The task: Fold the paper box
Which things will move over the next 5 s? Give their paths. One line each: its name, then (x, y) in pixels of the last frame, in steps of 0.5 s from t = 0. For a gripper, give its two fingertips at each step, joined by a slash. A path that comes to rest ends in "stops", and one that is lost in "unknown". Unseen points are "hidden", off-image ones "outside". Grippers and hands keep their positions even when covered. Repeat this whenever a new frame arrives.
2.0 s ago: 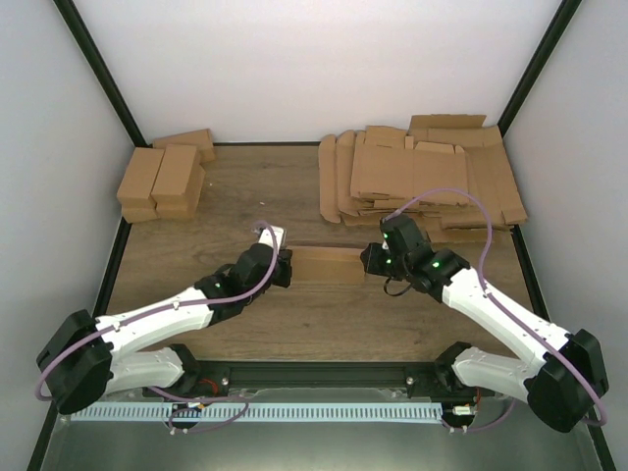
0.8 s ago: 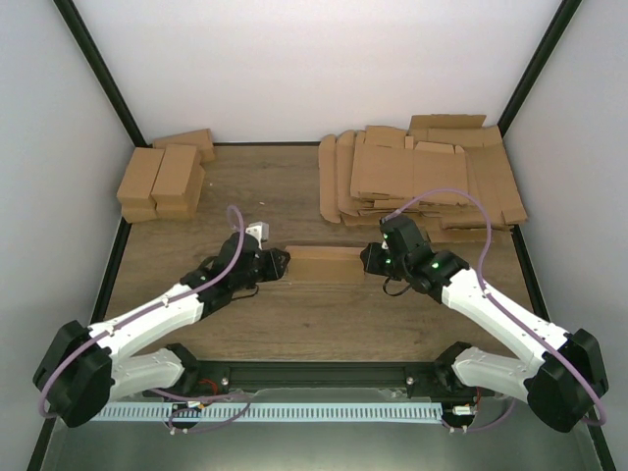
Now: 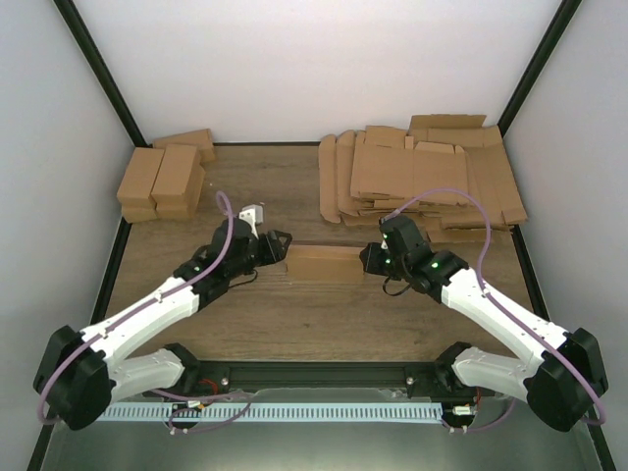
robot's left gripper: (277, 240)/(291, 237) (286, 247)/(289, 246) (285, 245)/(288, 245) (285, 245)/(288, 245) (285, 245)/(288, 244) (284, 246)/(288, 245) (286, 233)/(286, 233) (294, 245)/(294, 245) (285, 249)/(291, 247) stops
robot's right gripper: (361, 255)/(368, 256) (360, 255)/(369, 256) (359, 241)/(373, 242) (354, 245)/(354, 245) (351, 253)/(351, 253) (353, 259)/(353, 259) (354, 258)/(354, 258) (354, 258)/(354, 258) (359, 247)/(360, 247) (365, 230)/(374, 232) (355, 241)/(364, 242)

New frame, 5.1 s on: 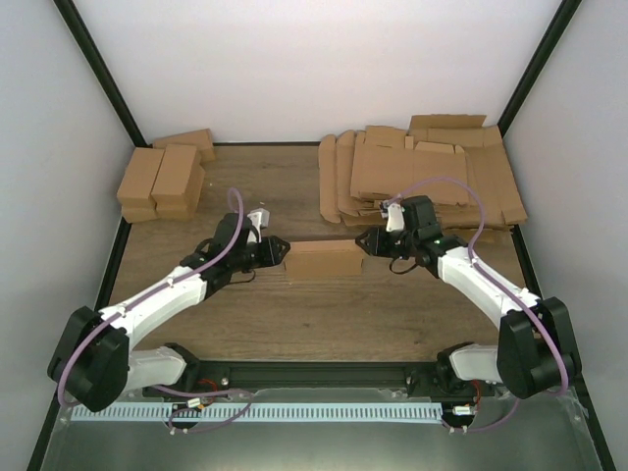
brown cardboard box: (324, 259) (315, 219) (308, 282) (308, 284) (304, 283) (189, 270) (134, 264) (132, 264) (132, 264) (132, 264) (135, 255)
robot's left gripper: (283, 247)/(290, 246) (273, 227)/(282, 228) (248, 275)/(274, 273) (276, 304)/(282, 303) (300, 320)/(300, 320) (275, 301)/(276, 300) (230, 302)/(252, 291) (161, 280)/(161, 280) (102, 301)/(102, 301) (108, 297)/(108, 297) (126, 281)/(126, 281)
robot's right gripper: (356, 241)/(363, 242) (349, 204)/(356, 203) (349, 278)/(374, 275) (363, 293)/(371, 293) (385, 296)/(385, 296) (272, 263)/(297, 265) (288, 254)/(315, 253) (311, 254)/(337, 253) (323, 264)/(348, 263) (325, 263)/(350, 261) (329, 261)/(354, 258)

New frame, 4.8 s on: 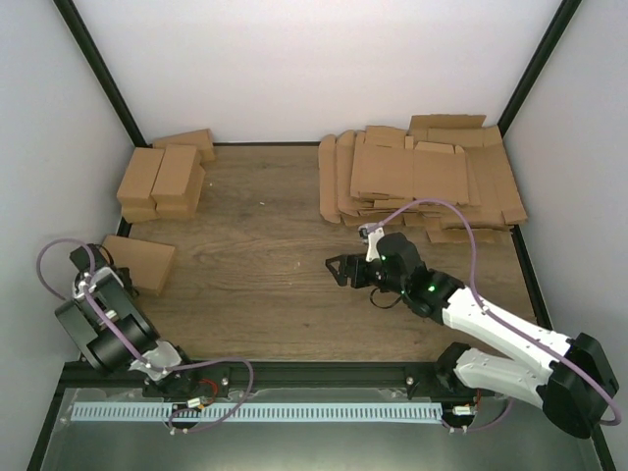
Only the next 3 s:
brown cardboard box: (132, 264) (139, 241) (138, 231) (137, 224) stops
folded cardboard box: (140, 178) (140, 177) (141, 170) (141, 165) stops
folded cardboard box: (143, 193) (143, 191) (143, 185) (143, 180) stops
robot's left gripper: (121, 291)/(121, 290) (126, 266)/(126, 266) (129, 256)/(128, 254) (132, 275)/(133, 250) (166, 255)/(186, 231) (205, 252)/(234, 245) (202, 254)/(231, 249)
robot's right gripper: (327, 261)/(352, 258) (330, 260)/(356, 257) (330, 256)/(356, 253) (331, 253)/(363, 245) (350, 251)/(384, 235) (380, 245)/(411, 244) (396, 246)/(427, 250)

